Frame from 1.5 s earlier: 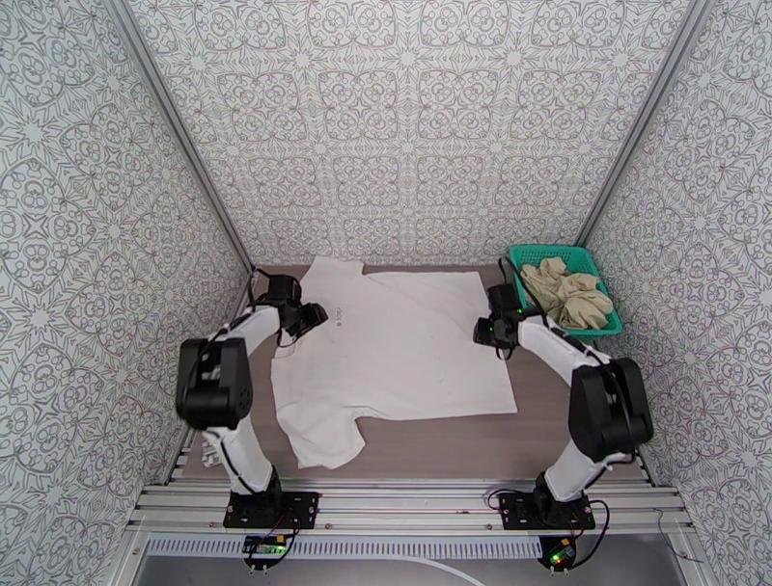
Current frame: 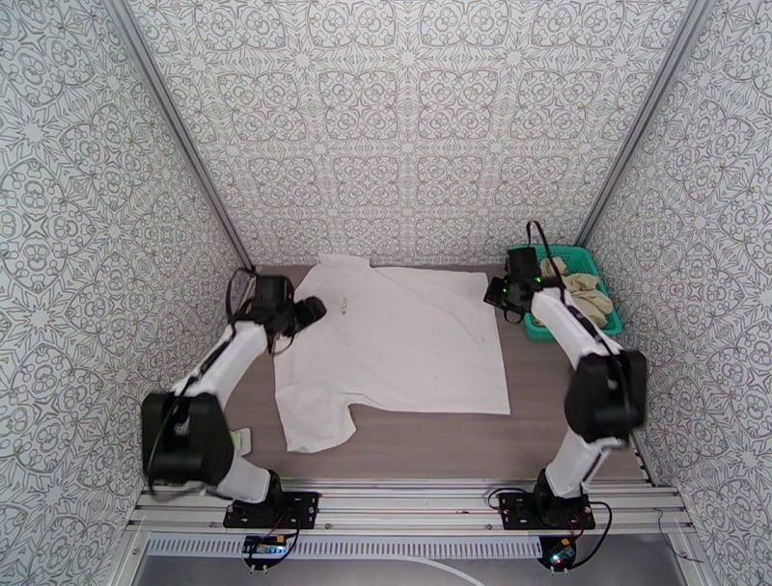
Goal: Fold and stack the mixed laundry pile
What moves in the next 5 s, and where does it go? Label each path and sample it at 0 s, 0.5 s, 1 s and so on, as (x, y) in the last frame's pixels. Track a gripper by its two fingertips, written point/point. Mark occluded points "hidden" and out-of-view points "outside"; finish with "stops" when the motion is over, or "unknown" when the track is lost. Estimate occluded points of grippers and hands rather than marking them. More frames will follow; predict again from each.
white t-shirt: (380, 345) (380, 345) (380, 345) (380, 345) (380, 345) (380, 345) (380, 345) (380, 345) (380, 340) (383, 331) (385, 326)
left gripper: (312, 324)/(323, 314) (305, 359)/(316, 346) (298, 393)/(309, 378) (292, 426)/(303, 409) (291, 414)/(296, 408) (290, 407)/(293, 405) (289, 404)/(292, 402) (289, 403)/(292, 401) (288, 397)/(291, 394) (291, 371)/(294, 368) (292, 361)/(294, 358)
right gripper: (493, 307)/(486, 299) (503, 346)/(494, 334) (512, 385)/(501, 368) (521, 421)/(508, 400) (514, 419)/(504, 399) (516, 420)/(504, 397) (517, 422)/(505, 399) (512, 421)/(505, 406) (514, 392)/(511, 388) (506, 362)/(503, 358) (500, 346)/(498, 342)

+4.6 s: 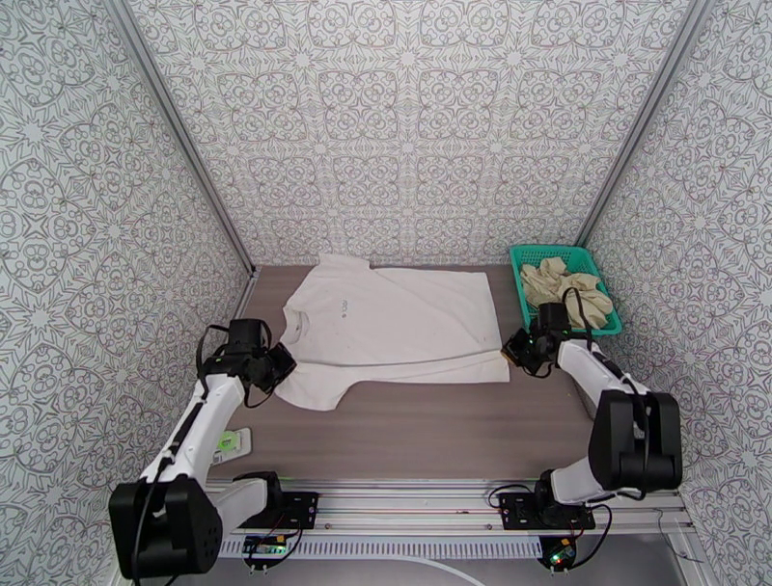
left gripper: (292, 365)/(294, 363) (292, 359)/(294, 357) (289, 359)/(294, 353) (285, 358)/(293, 348) (308, 391)/(319, 378) (320, 391)/(325, 386) (321, 370)/(326, 366) (322, 348)/(329, 341) (323, 325)/(332, 316) (323, 329)/(333, 319) (323, 340)/(334, 330)
right gripper: (504, 356)/(502, 352) (499, 344)/(497, 340) (491, 341)/(485, 335) (482, 338)/(474, 329) (473, 343)/(464, 335) (473, 345)/(465, 337) (474, 347)/(465, 339) (474, 350)/(465, 341) (474, 353)/(465, 344) stops

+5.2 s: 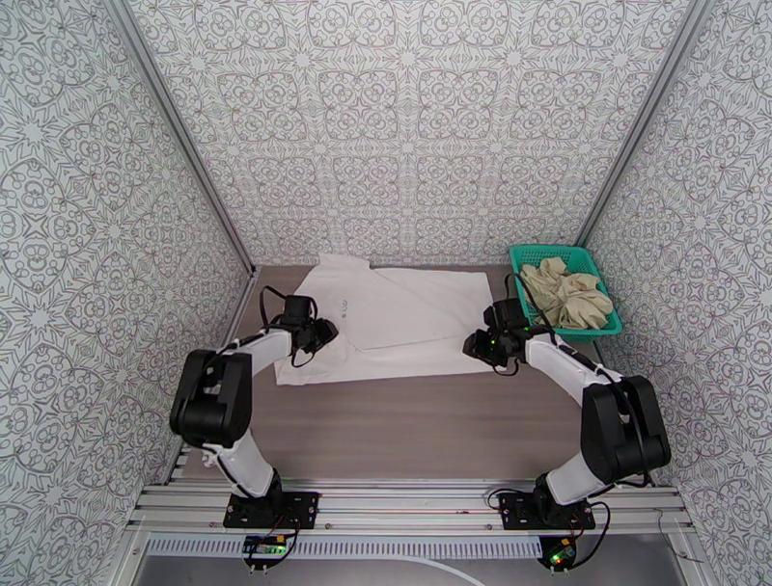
white t-shirt: (385, 323) (386, 324) (387, 325) (387, 326) (387, 326) (387, 326) (387, 326) (388, 324) (394, 339) (399, 354) (399, 359)
left gripper: (323, 345)/(334, 334) (311, 356)/(322, 345) (298, 369)/(309, 356) (288, 377)/(300, 364) (295, 368)/(305, 357) (270, 399)/(287, 375) (271, 398)/(286, 379) (281, 382)/(283, 380) (278, 391)/(280, 388) (279, 404)/(283, 400) (281, 392)/(291, 380)
right gripper: (475, 359)/(466, 351) (483, 367)/(474, 358) (491, 376)/(483, 366) (499, 382)/(490, 372) (505, 381)/(496, 369) (509, 383)/(496, 361) (505, 377)/(496, 358) (504, 368)/(502, 364) (508, 395)/(506, 392) (514, 417)/(511, 413) (519, 397)/(510, 387)

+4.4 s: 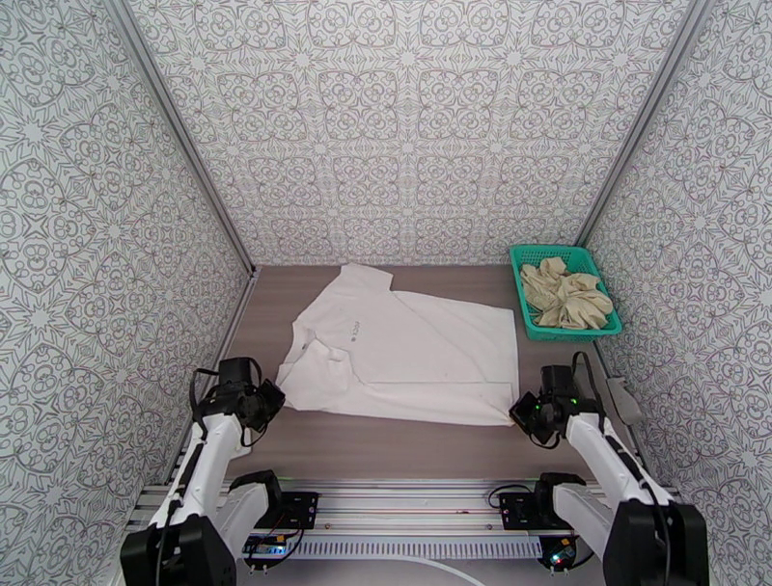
white t-shirt: (399, 353) (399, 359) (399, 359) (391, 362) (383, 364) (382, 364) (381, 364) stops
left gripper: (280, 405)/(282, 403) (276, 397)/(286, 385) (310, 364)/(324, 353) (302, 352)/(315, 341) (294, 339)/(306, 328) (316, 308)/(328, 299) (310, 313)/(314, 309) (304, 317)/(309, 314) (303, 317)/(308, 314) (300, 298)/(308, 290) (296, 299)/(309, 290)
right gripper: (513, 420)/(510, 416) (522, 404)/(514, 393) (498, 354)/(489, 346) (491, 334)/(482, 326) (485, 313)/(475, 306) (493, 311)/(482, 305) (481, 307)/(476, 303) (479, 298)/(476, 295) (488, 299)/(480, 292) stops

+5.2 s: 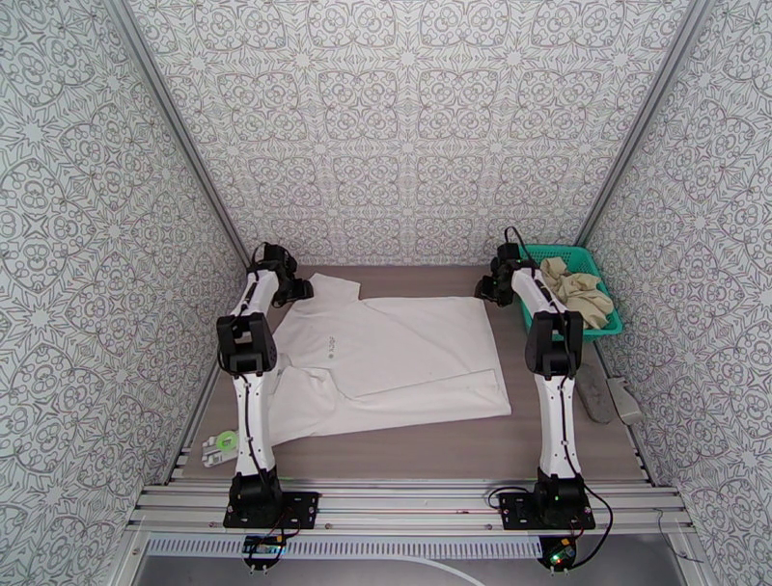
white t-shirt: (378, 359) (378, 359) (378, 359) (378, 359) (379, 363) (380, 366) (381, 371) (380, 379) stops
left gripper: (296, 304)/(309, 295) (297, 304)/(310, 295) (297, 303)/(300, 300) (302, 305)/(305, 303) (297, 307)/(300, 304) (292, 309)/(295, 305) (287, 317)/(290, 312) (279, 353)/(285, 343) (311, 340)/(320, 331) (338, 329)/(350, 322) (345, 331)/(355, 327)
right gripper: (486, 303)/(475, 295) (480, 300)/(469, 293) (478, 300)/(474, 298) (478, 300)/(474, 298) (482, 304)/(479, 302) (487, 308)/(484, 306) (491, 317)/(487, 314) (490, 344)/(486, 340) (491, 342)/(485, 336) stops

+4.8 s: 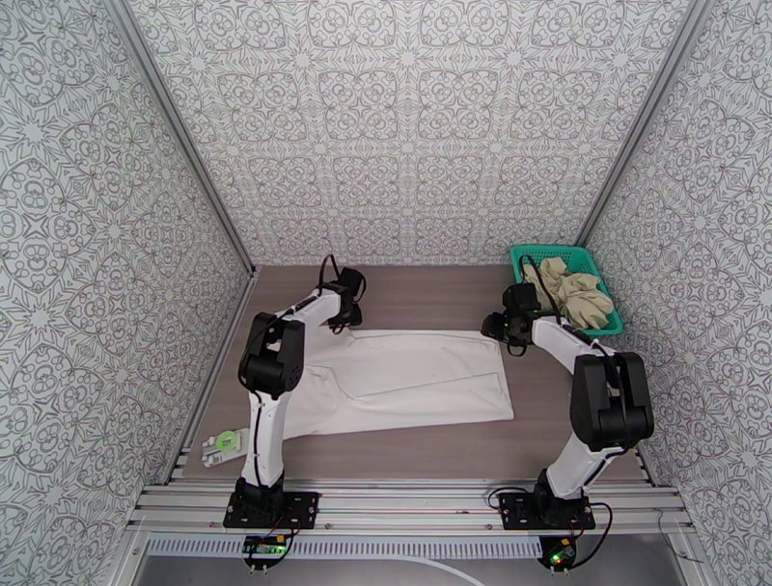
left gripper: (344, 332)/(357, 326) (347, 330)/(352, 328) (339, 330)/(344, 328) (337, 358)/(342, 356) (336, 382)/(340, 379) (333, 402)/(339, 398) (327, 396)/(339, 389) (325, 392)/(339, 383) (324, 390)/(337, 381) (321, 388)/(334, 378) (315, 381)/(328, 370)
right gripper: (491, 339)/(482, 332) (491, 339)/(482, 332) (490, 339)/(481, 332) (492, 350)/(482, 341) (496, 358)/(484, 344) (497, 359)/(484, 343) (494, 358)/(483, 343) (493, 356)/(485, 344) (496, 359)/(486, 347) (496, 356)/(486, 344) (487, 334)/(478, 321)

